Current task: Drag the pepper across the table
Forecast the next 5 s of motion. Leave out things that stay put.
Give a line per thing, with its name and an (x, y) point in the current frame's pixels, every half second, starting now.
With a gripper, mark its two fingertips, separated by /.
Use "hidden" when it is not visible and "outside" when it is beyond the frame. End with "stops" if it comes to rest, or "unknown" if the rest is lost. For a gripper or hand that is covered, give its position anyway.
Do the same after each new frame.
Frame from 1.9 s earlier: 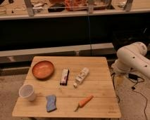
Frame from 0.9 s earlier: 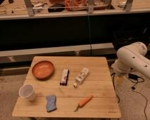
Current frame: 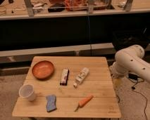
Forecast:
robot's right gripper: (115, 88)/(110, 71) (110, 93)/(105, 76) (108, 96)/(99, 80) (105, 98)/(94, 82) (103, 100)/(90, 86) (100, 101)/(87, 89) (99, 102)/(84, 91) (98, 103)/(83, 93) (97, 104)/(82, 94) (96, 104)/(81, 95) (95, 105)/(81, 95)

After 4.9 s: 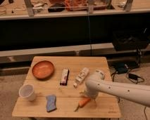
robot's right gripper: (95, 105)/(81, 95) (95, 105)/(80, 95) (94, 105)/(80, 95) (94, 106)/(80, 95) (93, 106)/(80, 95) (93, 106)/(80, 96) (93, 107)/(79, 96) (91, 107)/(80, 97) (88, 105)/(82, 100) (86, 102)/(85, 101) (87, 100)/(86, 100)

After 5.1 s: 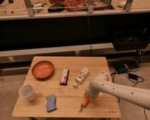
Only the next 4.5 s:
orange pepper: (86, 101) (86, 99) (88, 97) (90, 96) (91, 95) (92, 93) (93, 92) (93, 91) (93, 90) (92, 90)
robot's right gripper: (87, 100)/(86, 99) (87, 98)/(86, 97) (89, 97)/(88, 96) (91, 95)/(90, 94) (92, 94)/(91, 93) (93, 93)/(92, 92) (95, 92)/(94, 91) (95, 91)/(94, 90) stops

